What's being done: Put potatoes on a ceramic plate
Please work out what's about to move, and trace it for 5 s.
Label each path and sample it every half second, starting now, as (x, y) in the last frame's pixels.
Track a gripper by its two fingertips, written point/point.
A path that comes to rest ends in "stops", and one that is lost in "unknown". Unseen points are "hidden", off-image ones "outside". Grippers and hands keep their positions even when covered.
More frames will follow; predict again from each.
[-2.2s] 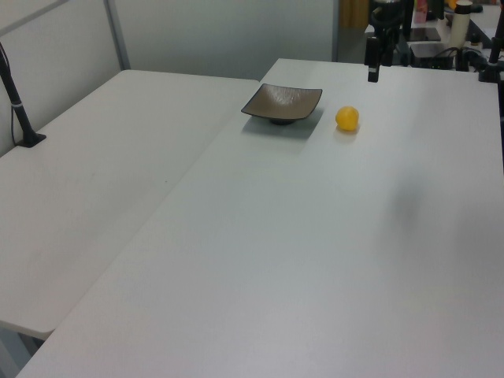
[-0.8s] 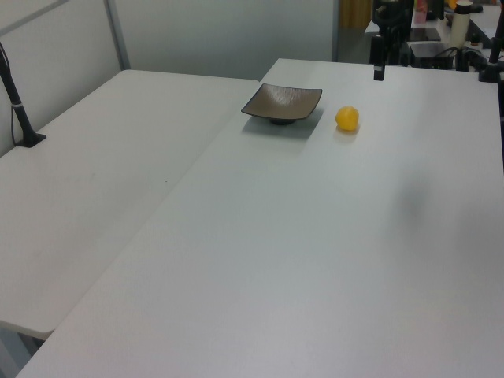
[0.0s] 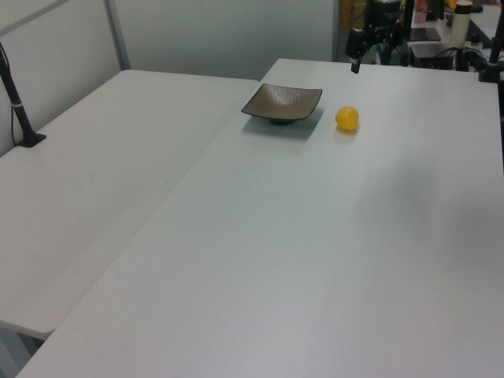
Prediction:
yellow potato: (347, 118) (347, 118) (347, 118) (347, 118) (347, 118) (347, 118) (347, 118) (347, 118) (347, 118) (346, 116) (345, 101)
black robot gripper: (355, 72)/(385, 64) (341, 80)/(376, 78) (329, 95)/(363, 97) (324, 103)/(358, 105) (328, 102)/(362, 104) (329, 106)/(362, 109) (330, 111)/(363, 113) (330, 114)/(362, 116) (332, 119)/(361, 121) (334, 118)/(358, 120) (332, 104)/(357, 105)

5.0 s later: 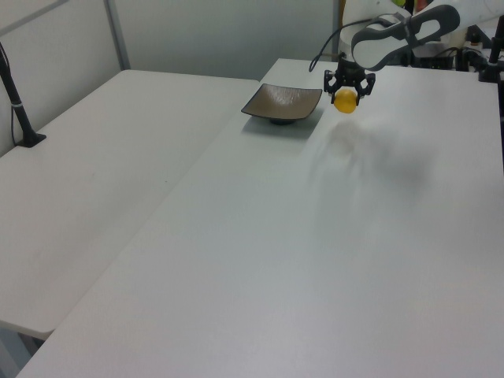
yellow potato: (345, 101) (332, 86) (314, 88) (297, 95) (287, 102) stops
black robot gripper: (332, 103)/(357, 105) (319, 86)/(343, 91) (302, 86)/(326, 92) (288, 88)/(313, 96) (284, 85)/(313, 95) (287, 80)/(317, 88) (311, 82)/(340, 79) (351, 89)/(373, 76) (381, 75)/(396, 61) (378, 79)/(391, 64) (374, 82)/(387, 66)

